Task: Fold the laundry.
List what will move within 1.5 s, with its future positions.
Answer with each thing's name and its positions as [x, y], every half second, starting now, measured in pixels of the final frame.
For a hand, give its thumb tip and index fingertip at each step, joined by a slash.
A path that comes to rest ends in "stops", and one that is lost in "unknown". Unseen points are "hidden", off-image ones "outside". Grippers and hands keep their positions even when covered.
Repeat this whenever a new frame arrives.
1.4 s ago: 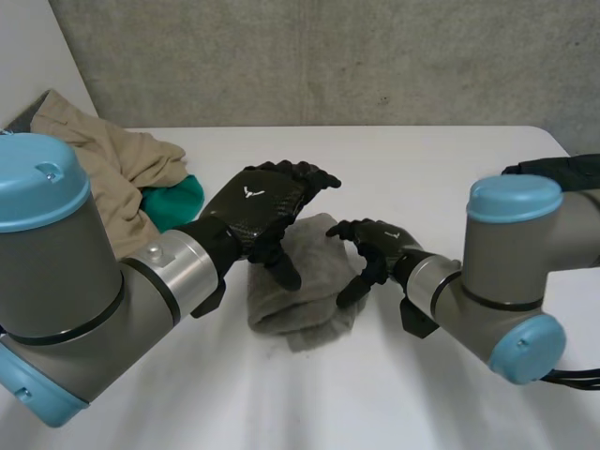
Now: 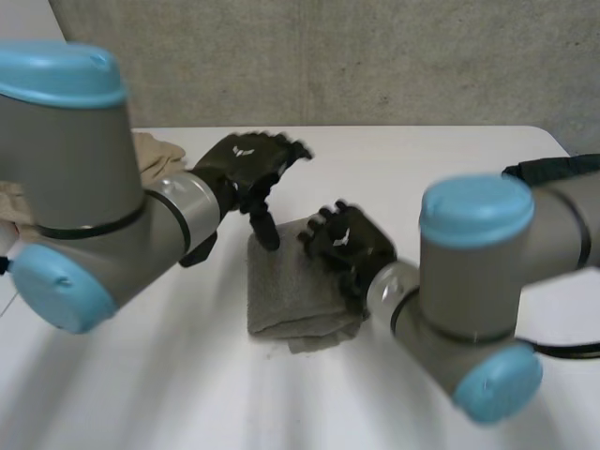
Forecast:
gray folded towel: [306, 281] [308, 279] [307, 249] [480, 71]
left robot hand: [272, 246]/[309, 156] [315, 277]/[387, 178] [308, 274]/[381, 175] [314, 191]/[378, 64]
right robot hand: [350, 307]/[302, 237] [310, 325]/[283, 273] [307, 268]/[293, 233] [493, 78]/[489, 43]

